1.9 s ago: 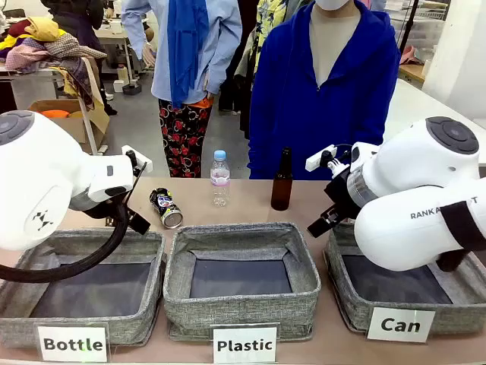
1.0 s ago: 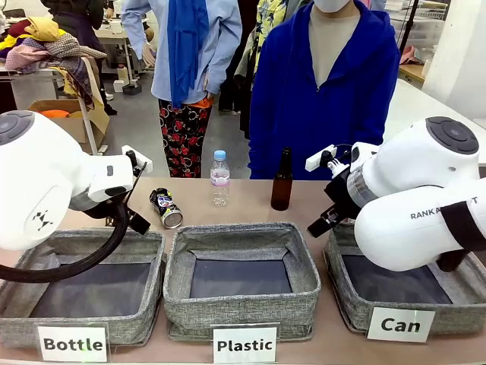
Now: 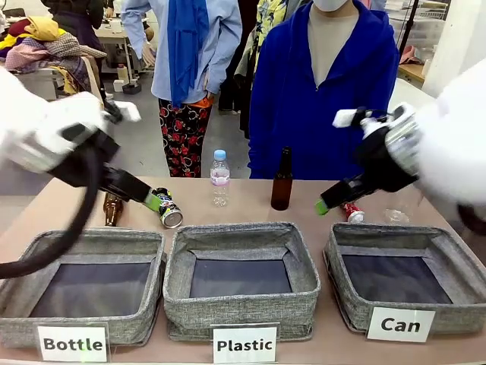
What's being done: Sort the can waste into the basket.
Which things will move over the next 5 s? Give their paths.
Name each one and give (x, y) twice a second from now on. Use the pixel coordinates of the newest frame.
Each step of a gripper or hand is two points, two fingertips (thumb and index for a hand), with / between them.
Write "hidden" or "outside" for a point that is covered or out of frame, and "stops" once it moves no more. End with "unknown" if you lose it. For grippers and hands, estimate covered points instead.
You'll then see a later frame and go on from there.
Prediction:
large clear plastic bottle: (409, 186) (409, 186) (409, 186) (409, 186) (409, 186) (409, 186) (393, 184) (316, 174) (255, 222) (234, 258) (237, 258)
hand on the right: outside outside outside (329, 153)/(327, 159) (367, 162)/(382, 167) (384, 176)/(412, 178) (370, 187)/(399, 187) (312, 176)/(327, 184) (267, 209)/(272, 226) (260, 226)/(261, 239) (296, 191)/(300, 198)
robot's left gripper: (156, 207)/(132, 198) (48, 195)/(47, 202) outside outside (7, 175)/outside (140, 196)/(109, 203) (151, 196)/(119, 200) (162, 197)/(130, 204) (177, 196)/(146, 210) (175, 202)/(147, 216) (170, 208)/(157, 214)
robot's right gripper: (346, 201)/(318, 209) (428, 192)/(415, 168) (473, 210)/(465, 175) (467, 213)/(457, 178) stops

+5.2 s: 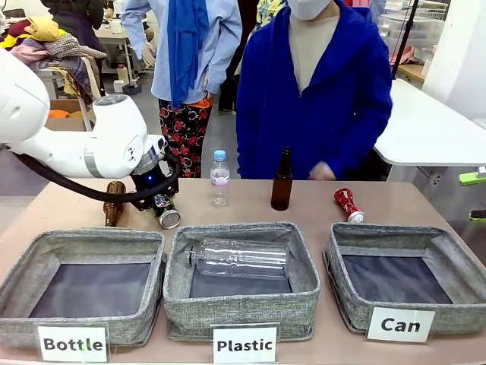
crushed black can: (164, 208) (161, 201) (147, 182) (96, 194) (89, 206) (165, 188) (266, 183) (384, 201) (415, 231) (412, 238) (413, 263)
brown glass bottle: (283, 181) (283, 181) (283, 181) (283, 181) (282, 178) (281, 170) hidden hidden hidden (128, 235) (138, 277)
hand on the left: outside outside outside outside outside (270, 160)/(269, 167) outside outside outside (149, 221)/(116, 231) (153, 243)/(134, 256)
hand on the right: (310, 177)/(316, 181) outside outside outside (292, 163)/(287, 172) (288, 160)/(274, 179) (287, 156)/(280, 165) (274, 153)/(273, 159) outside (277, 156)/(273, 161) (275, 152)/(271, 158)
robot's left gripper: (169, 208)/(159, 213) (167, 209)/(161, 212) (155, 189)/(154, 189) (99, 216)/(99, 216) (84, 227)/(84, 227) (162, 211)/(162, 211) (264, 209)/(264, 209) (408, 211)/(408, 211) (426, 247)/(425, 240) (418, 245)/(416, 230) (420, 244)/(414, 210)
robot's right gripper: (470, 215)/(460, 180) (470, 216)/(460, 180) (470, 215)/(460, 180) (470, 215)/(460, 180) (470, 215)/(460, 180) outside outside outside outside stops

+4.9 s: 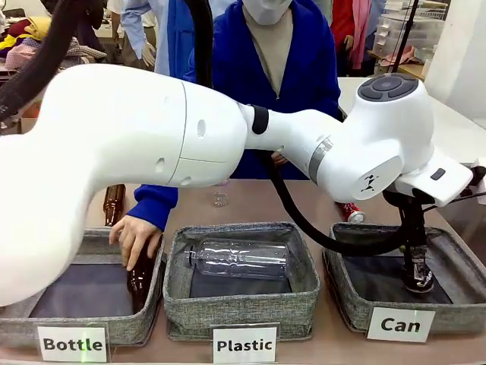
crushed black can: (415, 265) (407, 264) (402, 273) stops
brown glass bottle: (141, 275) (130, 279) (124, 279) stops
brown glass bottle: (114, 204) (114, 204) (114, 204) (114, 204) (114, 204) (114, 204) (114, 204) (114, 204) (116, 204) (111, 210) (89, 226)
hand on the left: (150, 255)/(129, 269) (175, 193)/(163, 202) (200, 157)/(192, 162) outside outside outside (170, 144)/(163, 147) (145, 166)/(128, 169) (131, 196)/(106, 199) (127, 202)/(99, 206) (107, 208)/(76, 219)
hand on the right: (275, 152)/(271, 157) (268, 152)/(261, 159) (251, 147)/(242, 157) (243, 141)/(234, 153) (248, 141)/(240, 154) (259, 143)/(251, 156) (264, 146)/(256, 159) (255, 149)/(248, 163) (243, 151)/(238, 167) (237, 152)/(232, 167) (236, 153)/(232, 168)
robot's left gripper: (419, 243)/(414, 213) (401, 238)/(392, 203) (360, 218)/(346, 189) (232, 164)/(211, 161) (50, 176)/(54, 208) (34, 172)/(40, 208) (38, 174)/(43, 209) stops
robot's right gripper: outside outside outside (462, 218)/(454, 181) (450, 216)/(450, 169) (444, 218)/(443, 171) (444, 218)/(442, 171) (421, 216)/(396, 187) (412, 207)/(380, 187) (401, 200)/(370, 180) (374, 198)/(344, 182)

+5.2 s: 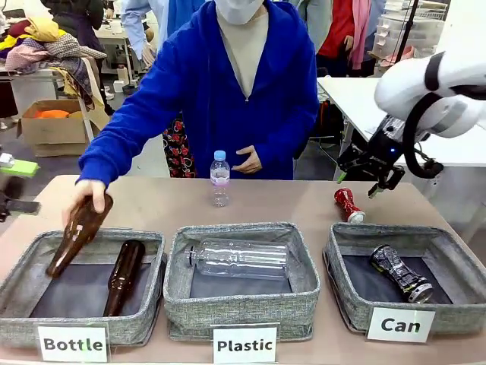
crushed red can: (349, 205) (349, 205) (349, 205) (348, 205) (347, 204) (352, 190) (385, 191) (427, 220) (443, 225) (440, 242) (431, 267)
brown glass bottle: (80, 232) (83, 277) (94, 284) (99, 286) stops
small water bottle with blue cap: (220, 179) (220, 179) (220, 179) (220, 179) (220, 179) (220, 179) (220, 179) (220, 179) (220, 179) (220, 179) (217, 170)
hand on the left: (99, 211)/(67, 224) (95, 251)/(61, 265) (104, 227)/(84, 235) (185, 166)/(179, 163) (250, 177)/(247, 182) (246, 177)/(243, 182) (245, 177)/(240, 182) (242, 171)/(236, 174) (231, 157)/(225, 153) (234, 159)/(207, 153) (230, 162)/(203, 165)
hand on the right: (236, 153)/(232, 168) (240, 153)/(237, 168) (249, 152)/(245, 167) (274, 149)/(265, 162) (282, 141)/(274, 152) (274, 136)/(269, 146) (273, 136)/(269, 146) (281, 138)/(277, 148) (298, 143)/(292, 152) (310, 146)/(304, 153) (307, 148)/(300, 156)
robot's left gripper: (33, 173)/(38, 207) outside outside outside outside/(12, 254) (76, 250)/(76, 281) (61, 243)/(64, 274) stops
robot's right gripper: (368, 197)/(338, 183) (358, 203)/(330, 193) (363, 209)/(333, 202) (349, 213)/(339, 210) (346, 213)/(338, 211) (345, 199)/(338, 197) (366, 190)/(360, 187) (434, 243)/(436, 245) (434, 231)/(440, 237) (433, 236)/(446, 250) (425, 230)/(446, 254)

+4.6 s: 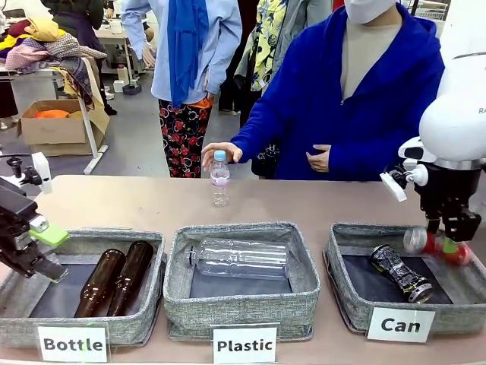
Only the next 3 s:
crushed red can: (438, 246) (429, 272) stops
small water bottle with blue cap: (220, 179) (216, 167) (228, 223) (234, 267) (232, 289) (232, 291) (232, 293)
hand on the left: (235, 160)/(204, 154) (229, 162)/(203, 167) (245, 223)/(223, 229) (256, 229)/(241, 233) (260, 168)/(253, 170) outside outside
hand on the right: (313, 147)/(306, 154) (306, 148)/(298, 157) (312, 152)/(305, 161) (312, 153)/(305, 162) (303, 149)/(296, 158) (292, 143)/(286, 151) (286, 139)/(279, 148)
robot's right gripper: (432, 234)/(447, 251) (422, 234)/(442, 256) (425, 218)/(436, 209) (432, 183)/(444, 144) (432, 193)/(443, 159) stops

